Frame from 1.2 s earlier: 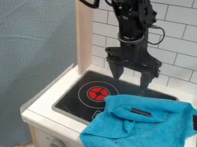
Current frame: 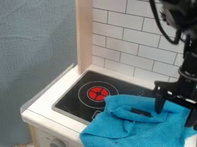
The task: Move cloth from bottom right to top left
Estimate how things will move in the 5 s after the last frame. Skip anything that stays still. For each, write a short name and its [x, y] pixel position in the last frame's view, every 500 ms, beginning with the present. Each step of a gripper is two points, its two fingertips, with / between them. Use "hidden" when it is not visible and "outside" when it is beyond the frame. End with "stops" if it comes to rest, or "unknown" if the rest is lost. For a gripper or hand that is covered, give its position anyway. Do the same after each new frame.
blue cloth: [140, 128] [140, 128] [140, 128] [140, 128] [140, 128] [139, 128] [123, 120] [108, 109] [105, 101] [104, 95] [103, 95]
black robot gripper: [158, 113]/[187, 127] [156, 115]/[184, 129] [153, 116]/[181, 131] [149, 117]/[176, 132] [137, 117]/[162, 130] [127, 116]/[149, 128] [110, 105]/[131, 116] [95, 95]/[115, 103] [95, 87]/[113, 95] [97, 81]/[115, 88] [97, 82]/[115, 89]

